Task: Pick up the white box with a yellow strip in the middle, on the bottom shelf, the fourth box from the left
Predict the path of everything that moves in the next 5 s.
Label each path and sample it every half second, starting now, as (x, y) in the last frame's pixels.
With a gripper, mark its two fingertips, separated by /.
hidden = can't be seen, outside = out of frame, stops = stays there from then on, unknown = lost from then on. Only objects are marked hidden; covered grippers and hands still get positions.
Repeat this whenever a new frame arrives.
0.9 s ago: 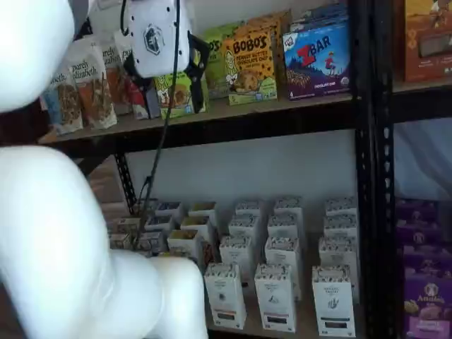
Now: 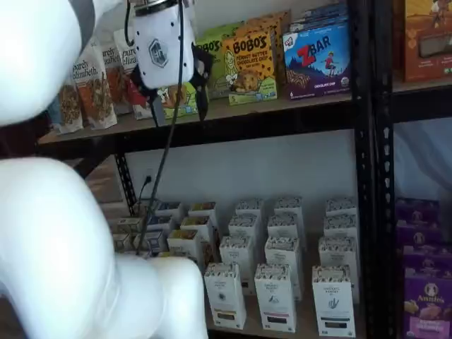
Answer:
gripper: (162, 117)/(202, 111) (169, 143)/(207, 138) (174, 171)/(210, 168) (182, 193)/(215, 190) (177, 203)/(209, 201) (178, 215)/(208, 213) (181, 223)/(210, 221) (189, 226)/(218, 224) (193, 233)/(220, 231) (195, 240)/(221, 239) (196, 247)/(222, 246)

